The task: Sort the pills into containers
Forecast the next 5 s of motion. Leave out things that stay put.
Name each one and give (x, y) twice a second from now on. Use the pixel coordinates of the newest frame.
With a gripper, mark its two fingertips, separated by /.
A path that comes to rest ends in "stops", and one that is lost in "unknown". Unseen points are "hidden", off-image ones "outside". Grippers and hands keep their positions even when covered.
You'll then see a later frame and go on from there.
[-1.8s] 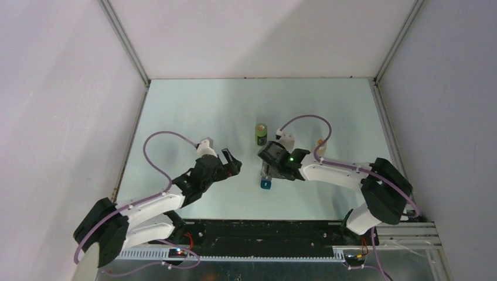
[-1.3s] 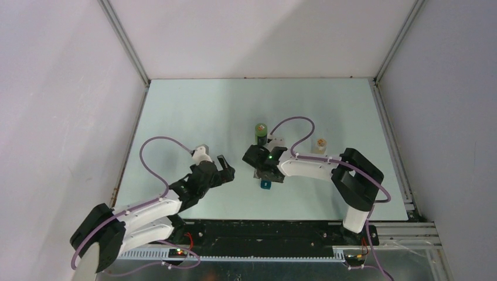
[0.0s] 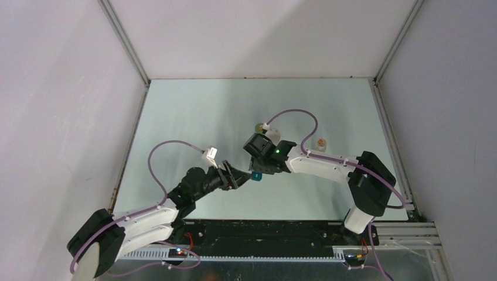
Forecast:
teal pill box with clear lids: (256, 173) (252, 169) (251, 168) (252, 167) (250, 164) (250, 164) (253, 165) (265, 173) (268, 178) stops
robot's left gripper: (241, 175)/(251, 174) (247, 176)/(253, 175) (250, 173)/(252, 172) (251, 173)/(252, 172) (248, 170)/(249, 169) (249, 169)/(250, 168) (245, 169)/(252, 165) (236, 169)/(247, 164) (227, 169)/(241, 165) (219, 168)/(235, 163) (219, 168)/(236, 165)
robot's right gripper: (253, 167)/(262, 169) (248, 164)/(258, 166) (247, 162)/(256, 164) (251, 162)/(260, 164) (263, 160)/(265, 160) (259, 159)/(263, 160) (261, 159)/(261, 159) (272, 168)/(272, 168) (270, 172)/(282, 172) (258, 140)/(277, 137) (257, 133)/(268, 131)

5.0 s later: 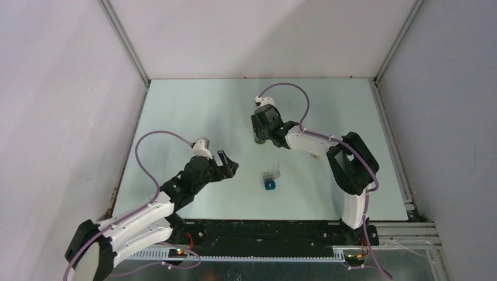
green pill bottle: (260, 135) (256, 139) (256, 143) (256, 143) (256, 142) (256, 142) (256, 145) (246, 133) (245, 133) (249, 139) (253, 146)
green bottle cap: hidden hidden (259, 133) (260, 133) (259, 131) (258, 131) (257, 135) (246, 123) (245, 122) (249, 129) (254, 135)
robot's left gripper: (219, 167)/(237, 164) (237, 150)/(253, 156) (249, 147)/(261, 158) (255, 151)/(260, 158) (255, 148)/(261, 155) (256, 149)/(262, 156) (259, 155)/(262, 163) (248, 141)/(254, 147) (247, 142)/(254, 147) (250, 148)/(256, 154) (254, 153)/(258, 161)
robot's right gripper: (257, 133)/(267, 130) (254, 135)/(264, 132) (254, 145)/(261, 141) (252, 147)/(262, 141) (253, 134)/(263, 132) (253, 135)/(260, 132) (256, 140)/(260, 130) (242, 130)/(256, 127) (238, 124)/(250, 122) (246, 132)/(252, 128) (249, 139)/(258, 129)

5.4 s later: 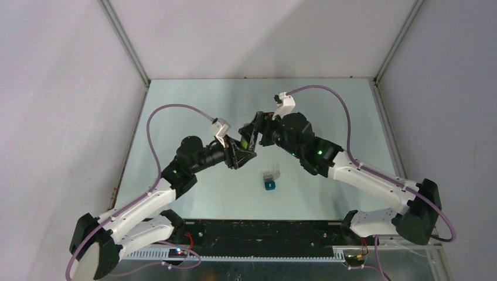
green pill bottle: (249, 140) (251, 142) (257, 144) (253, 137) (253, 135) (256, 138) (260, 145) (257, 139) (256, 138) (260, 141) (257, 137)
green bottle cap: (248, 128) (252, 131) (261, 133) (256, 126) (255, 125) (258, 127) (264, 134) (260, 128) (259, 127) (264, 130) (261, 125)
robot's left gripper: (250, 146)/(256, 153) (250, 147)/(257, 153) (256, 151)/(260, 158) (251, 143)/(257, 149) (253, 144)/(259, 149) (255, 145)/(261, 151) (259, 152)/(264, 159) (255, 146)/(261, 152) (254, 145)/(260, 151) (259, 149)/(264, 157) (254, 144)/(261, 150)
robot's right gripper: (241, 130)/(257, 128) (246, 130)/(255, 128) (258, 137)/(266, 127) (249, 131)/(265, 129) (251, 123)/(264, 124) (254, 126)/(261, 124) (259, 134)/(268, 125) (254, 125)/(269, 125) (257, 128)/(263, 128) (267, 136)/(269, 127) (254, 120)/(266, 120)

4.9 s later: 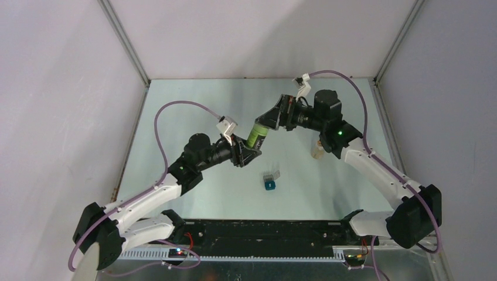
green pill bottle: (257, 137) (255, 136) (254, 137) (260, 142) (262, 149) (264, 150) (265, 147) (264, 147) (264, 146) (265, 149) (265, 153)
green bottle cap: (262, 125) (258, 125) (257, 126) (265, 131) (269, 138) (272, 139) (272, 136) (270, 136) (270, 135) (274, 139) (275, 136)
robot's left gripper: (254, 145)/(261, 151) (252, 143)/(259, 149) (252, 144)/(259, 150) (260, 151)/(264, 159) (263, 156)/(265, 166) (266, 159)/(266, 169) (264, 153)/(267, 162) (262, 152)/(266, 160) (262, 152)/(266, 160) (264, 153)/(266, 163) (264, 161)/(264, 172)
robot's right gripper: (256, 120)/(268, 120) (251, 122)/(263, 125) (253, 126)/(260, 126) (266, 137)/(266, 131) (271, 145)/(268, 136) (275, 151)/(272, 141) (265, 144)/(270, 131) (263, 134)/(272, 130) (267, 137)/(272, 134) (274, 142)/(274, 134) (279, 144)/(278, 132)

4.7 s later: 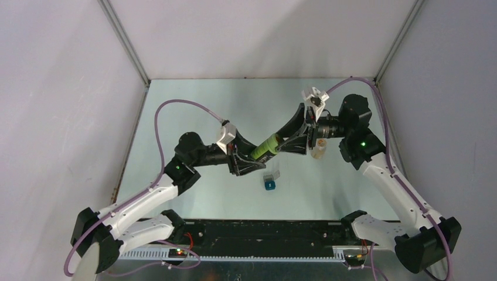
green pill bottle: (265, 151) (265, 154) (255, 151) (253, 162) (256, 173) (258, 176) (259, 176) hidden hidden hidden hidden
green bottle cap: (276, 140) (275, 132) (281, 128) (284, 146) (285, 158) stops
robot's left gripper: (264, 153)/(266, 164) (263, 163)/(264, 173) (250, 155)/(255, 165) (248, 162)/(253, 172) (247, 176)/(252, 185) (247, 175)/(251, 185) (245, 176)/(249, 186) (248, 175)/(250, 186) stops
robot's right gripper: (276, 145)/(275, 135) (277, 140)/(277, 128) (280, 125)/(288, 122) (279, 154)/(289, 153) (278, 157)/(295, 155) (281, 150)/(298, 151) stops

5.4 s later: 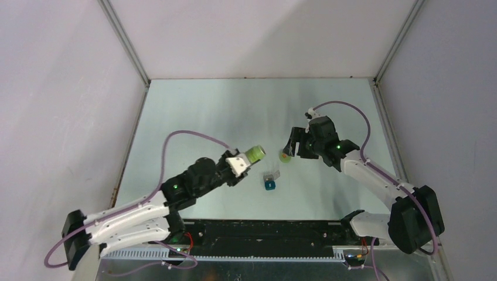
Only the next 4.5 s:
green pill bottle: (252, 157) (242, 144) (232, 132) (235, 139) (239, 143) (250, 152) (257, 157) (260, 159) (261, 162) (263, 164)
green bottle cap: (285, 158) hidden hidden (286, 158) (287, 152) (284, 143) (278, 146) (273, 151) (273, 153) (274, 157)
robot's left gripper: (243, 157)/(250, 167) (236, 136)/(247, 144) (232, 132)/(242, 138) (236, 141)/(244, 148) (238, 145)/(247, 151) (248, 154)/(255, 162) (256, 158)/(262, 168) (258, 160)/(263, 170) (260, 161)/(265, 172) (261, 165)/(265, 175)
robot's right gripper: (284, 151)/(299, 152) (281, 162)/(297, 161) (279, 159)/(293, 156) (281, 155)/(292, 154) (283, 149)/(293, 149) (281, 134)/(289, 132) (273, 147)/(278, 143) (269, 151)/(273, 147) (268, 154)/(272, 149) (270, 160)/(274, 154)

